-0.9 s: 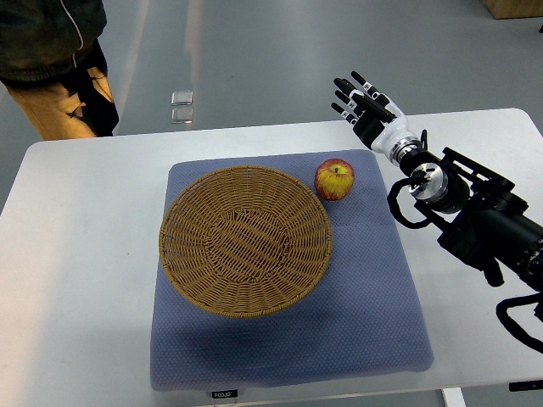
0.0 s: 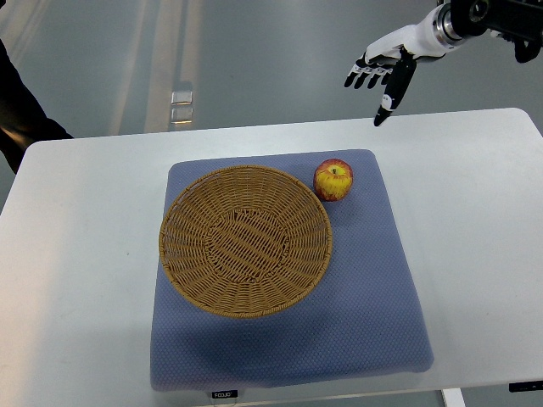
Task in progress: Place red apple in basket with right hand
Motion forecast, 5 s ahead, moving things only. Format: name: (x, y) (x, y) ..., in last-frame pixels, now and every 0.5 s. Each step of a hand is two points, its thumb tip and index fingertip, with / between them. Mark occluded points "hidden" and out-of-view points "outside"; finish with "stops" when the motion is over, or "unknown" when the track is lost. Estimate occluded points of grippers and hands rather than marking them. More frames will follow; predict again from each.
red-yellow apple: (333, 180) (333, 180) (333, 180) (333, 179) (337, 176) (347, 144) (314, 123) (249, 172) (246, 202) (239, 225) (239, 232)
black-and-white robot right hand: (377, 124)/(346, 85) (366, 150)/(336, 112) (355, 176)/(325, 140) (346, 197)/(317, 162) (346, 192)/(320, 163) (356, 160)/(328, 134) (328, 140)/(291, 114) (265, 188)/(225, 162) (260, 218)/(224, 191) (253, 241)/(218, 214) (252, 249)/(218, 221)

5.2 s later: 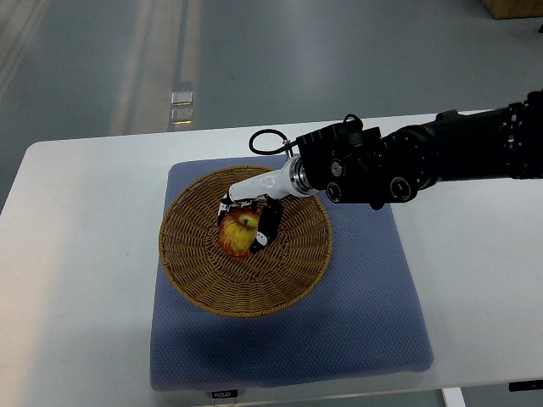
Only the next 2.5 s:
black-and-white robot right hand: (253, 250)/(219, 222) (257, 249)/(217, 217) (247, 162)/(217, 124) (254, 41)/(249, 5) (349, 39)/(366, 30) (349, 64)/(366, 57)

